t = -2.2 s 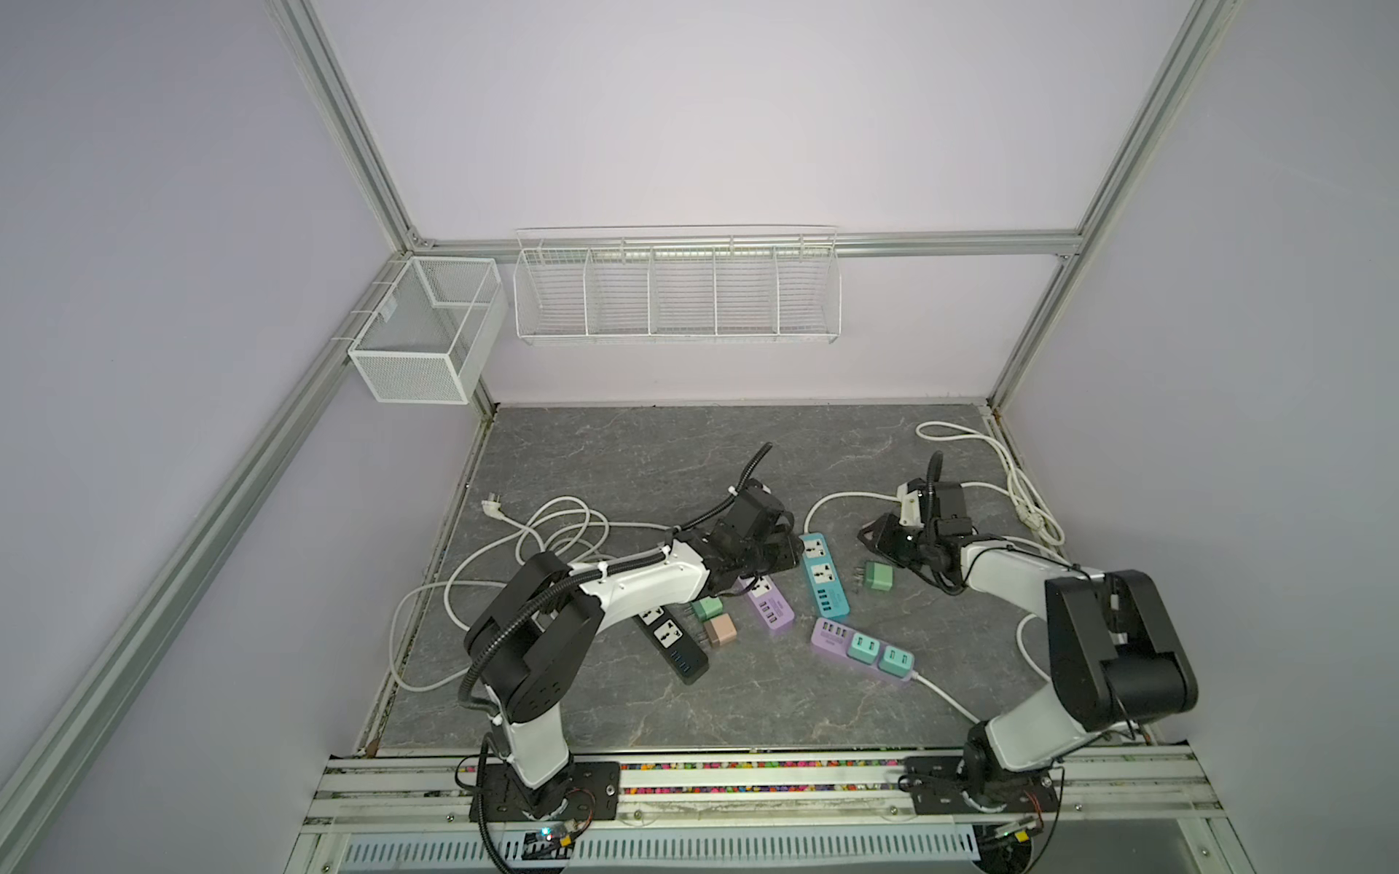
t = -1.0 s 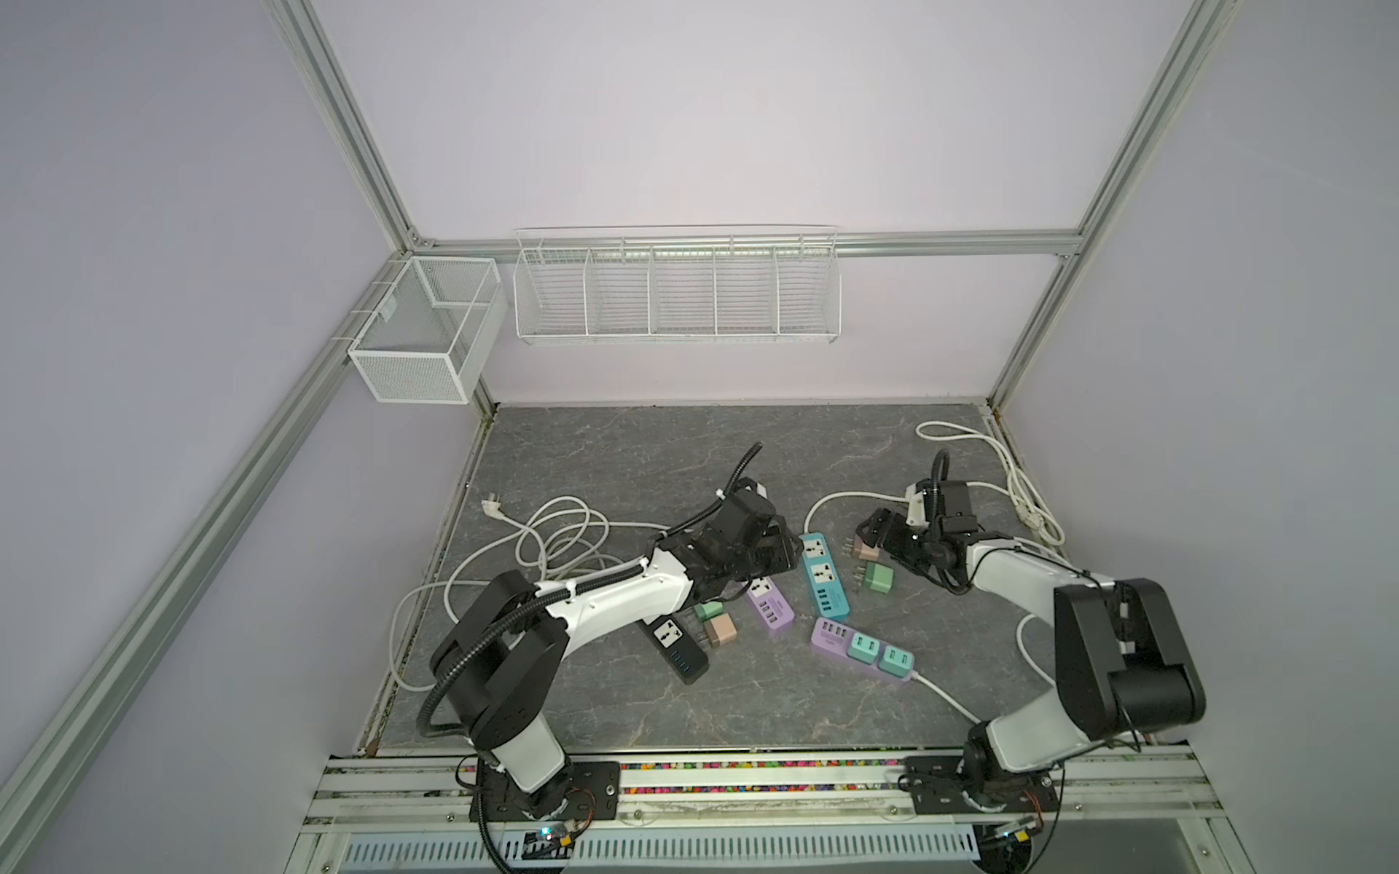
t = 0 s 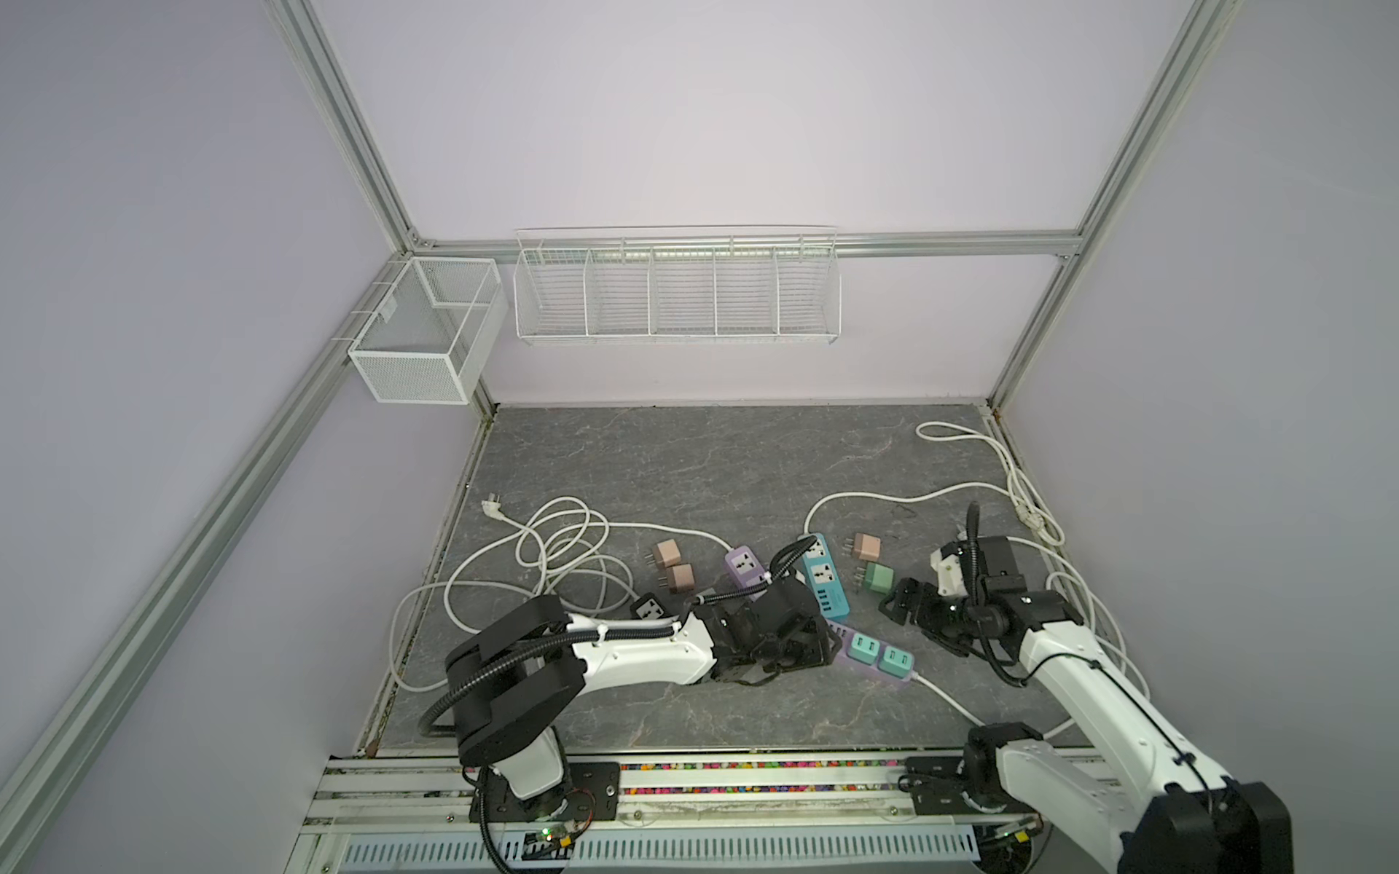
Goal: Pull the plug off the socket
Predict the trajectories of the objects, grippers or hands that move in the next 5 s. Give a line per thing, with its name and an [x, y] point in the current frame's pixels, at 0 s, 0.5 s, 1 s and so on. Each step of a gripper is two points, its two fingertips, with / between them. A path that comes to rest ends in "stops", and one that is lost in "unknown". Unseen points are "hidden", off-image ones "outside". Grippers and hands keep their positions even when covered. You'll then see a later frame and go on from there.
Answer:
purple power strip: [861, 651] [861, 651] [861, 646] [859, 640] [855, 640] [857, 640] [855, 636] [844, 618] stops
teal cube plug: [863, 647] [863, 647] [858, 639] [852, 631] [850, 631] [850, 627] [850, 623] [842, 605] stops
teal cube plug: [896, 660] [896, 660] [887, 658] [877, 656] [872, 658] [870, 658] [868, 653] [855, 636] stops
left gripper: [837, 631]/[828, 653] [835, 630]/[828, 653] [835, 616]/[825, 638] [830, 598]/[820, 618] [824, 586]/[815, 605] [837, 601]/[826, 621] [839, 599]/[828, 621] [831, 581]/[820, 601] stops
right gripper: [890, 621]/[881, 603] [895, 641]/[879, 623] [892, 647]/[873, 628] [881, 642]/[864, 622] [870, 636]/[855, 614] [881, 662]/[863, 640] [874, 666]/[855, 645] [857, 651]/[837, 634] [866, 638]/[850, 616] [853, 618]/[842, 597] [842, 610]/[833, 588]

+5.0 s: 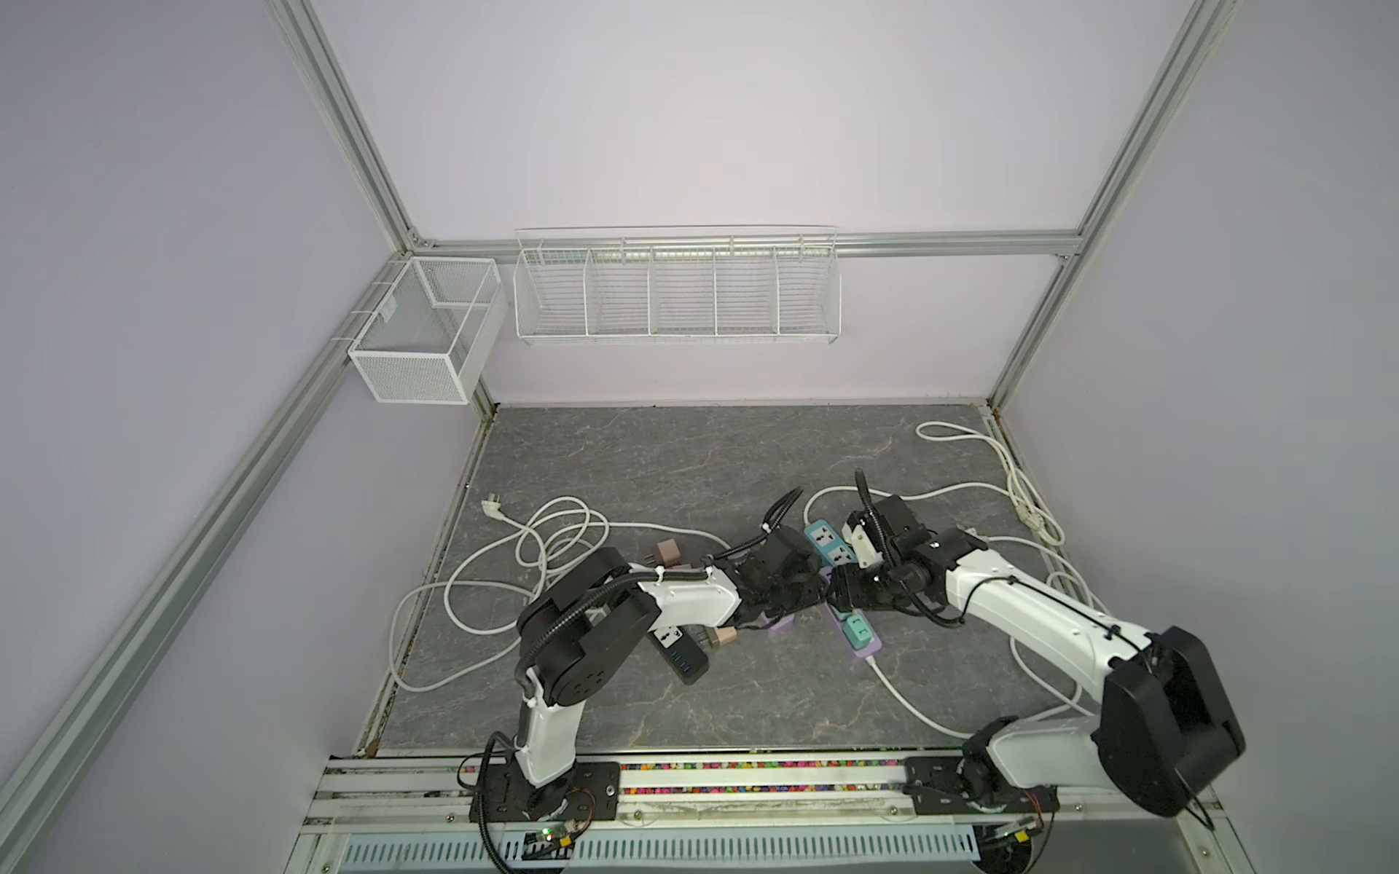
teal cube plug: [844, 601] [844, 601] [842, 601] hidden hidden hidden hidden hidden [874, 582] [901, 609] [902, 625]
right gripper: [842, 610]/[833, 588] [837, 612]/[831, 590] [837, 612]/[831, 590] [837, 614]/[831, 590] [837, 613]/[831, 590] [837, 612]/[831, 590] [839, 609]/[832, 587] [853, 596]/[844, 574] [877, 594]/[868, 573] [904, 617]/[894, 598] [908, 631]/[895, 612]

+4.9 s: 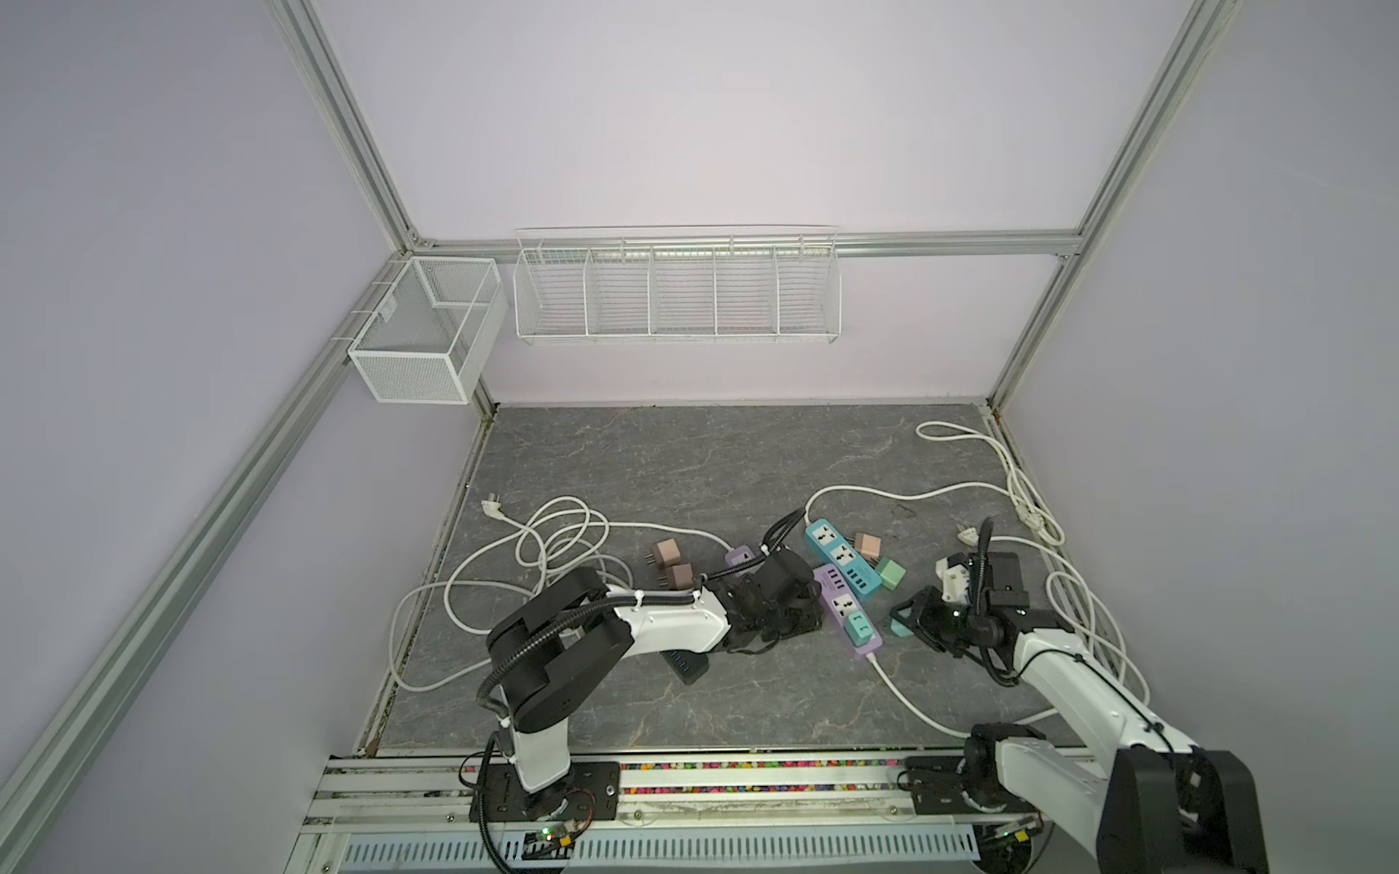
right gripper: [909, 631]/[896, 612] [903, 629]/[888, 610] [912, 625]/[892, 603] [898, 618]/[883, 593] [880, 635]/[870, 611] [860, 646]/[851, 620] stops

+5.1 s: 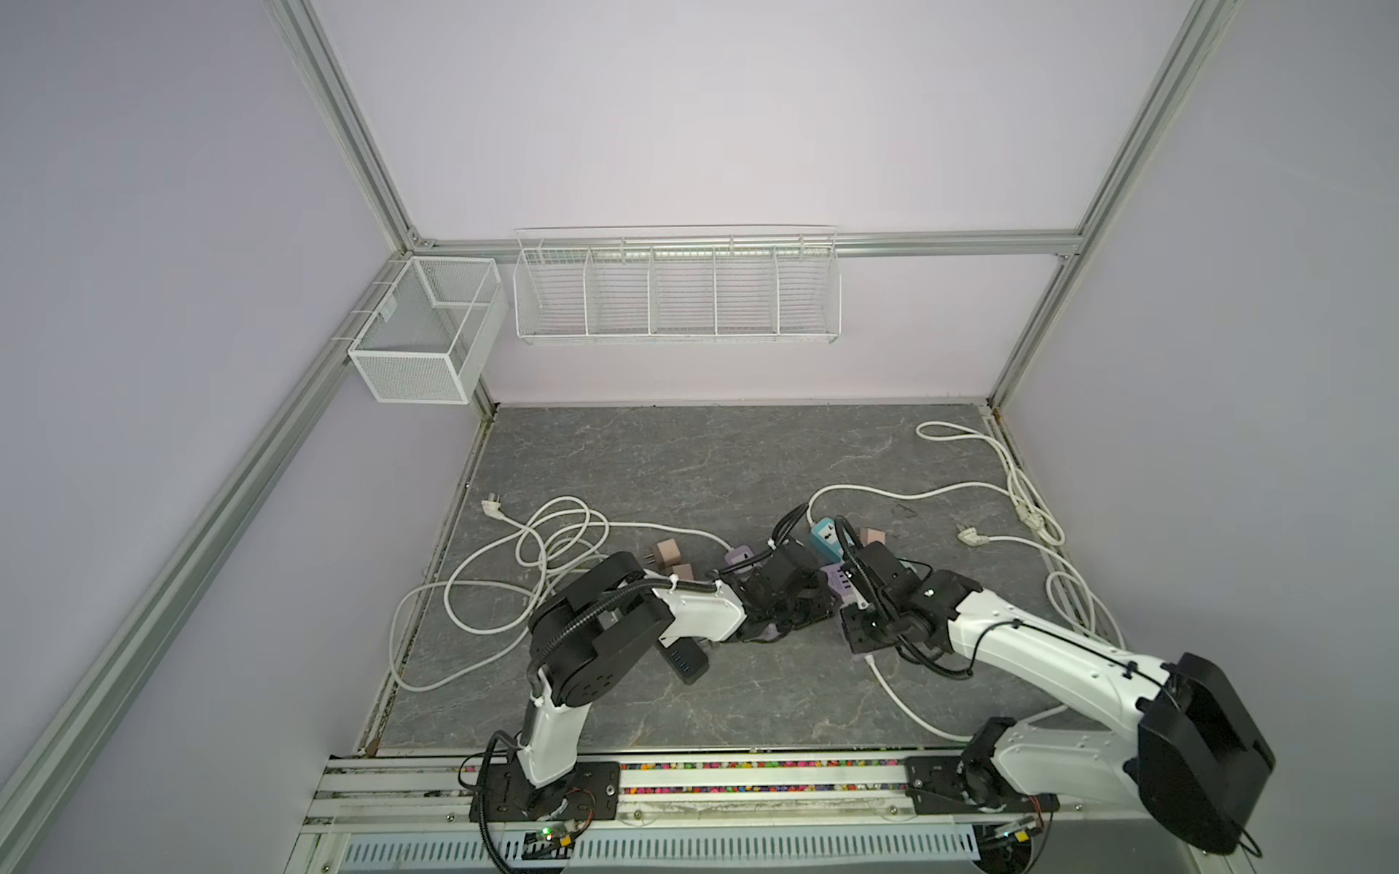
teal cube plug: hidden hidden hidden hidden hidden [870, 614] [860, 612] [830, 621] [807, 630] [793, 630] [793, 631]
left gripper: [837, 594]/[831, 614] [839, 594]/[833, 614] [839, 594]/[833, 614] [841, 594]/[835, 614] [842, 594]/[835, 614] [842, 594]/[835, 614] [832, 586]/[825, 604] [782, 587]/[776, 608] [745, 602]/[737, 625] [735, 607]/[727, 631] [734, 607]/[726, 631]
right gripper: [855, 649]/[846, 625] [855, 649]/[846, 625] [857, 649]/[848, 625] [859, 649]/[850, 625] [861, 649]/[852, 625] [870, 635]/[861, 611] [862, 625]/[851, 603] [831, 634]/[820, 612] [808, 643]/[797, 621] [796, 643]/[785, 621] [797, 646]/[784, 621]

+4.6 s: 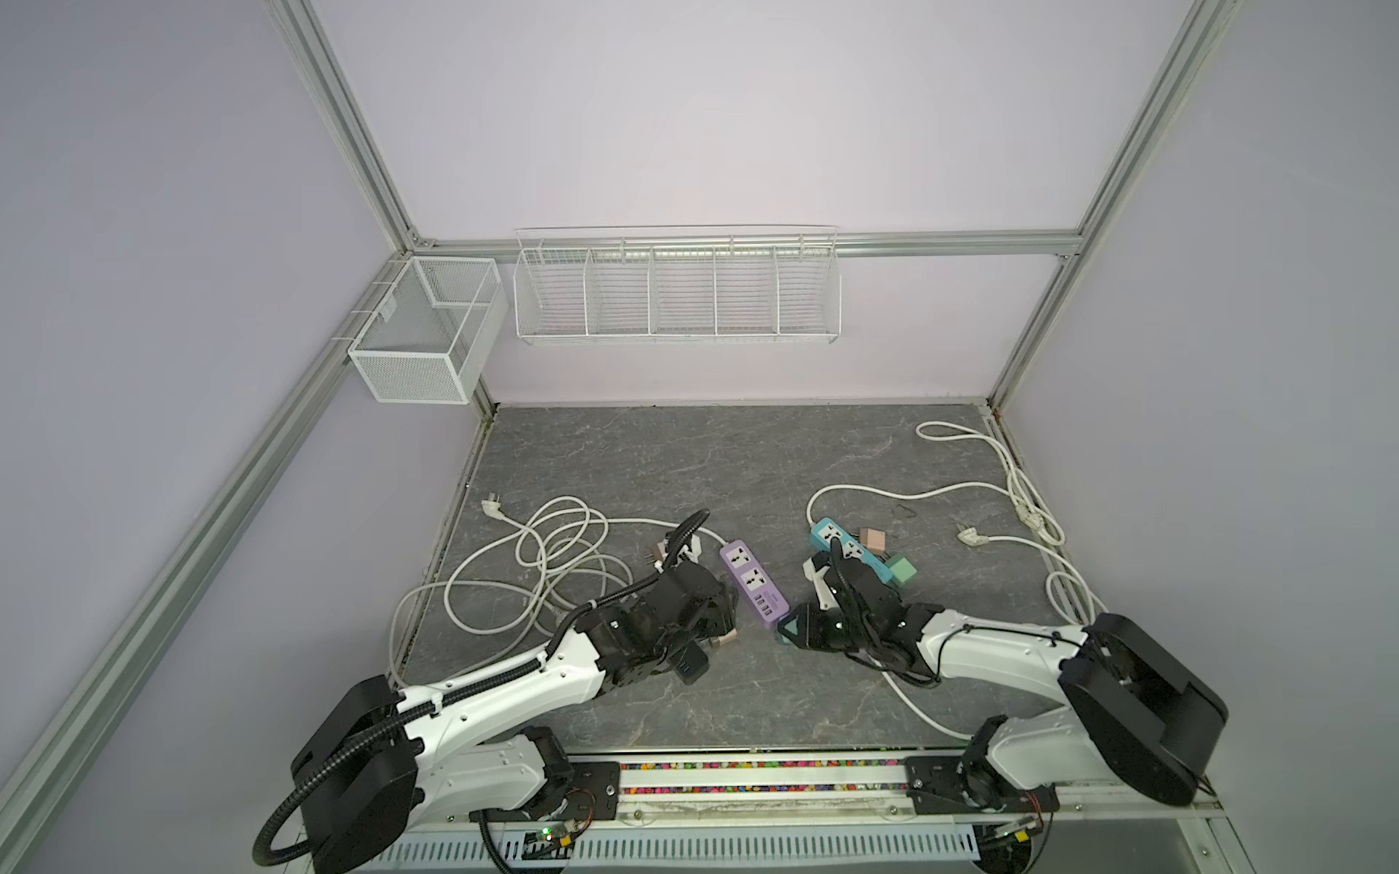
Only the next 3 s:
left gripper: [734, 607]/[726, 631] [734, 607]/[726, 631] [721, 586]/[715, 614] [595, 516]/[603, 533] [557, 529]/[575, 540] [571, 524]/[592, 540] [571, 518]/[592, 535]
right gripper: [794, 642]/[783, 621] [798, 647]/[785, 621] [804, 634]/[794, 605] [920, 553]/[920, 527] [938, 562]/[942, 538] [909, 564]/[909, 538] [912, 559]/[912, 533]

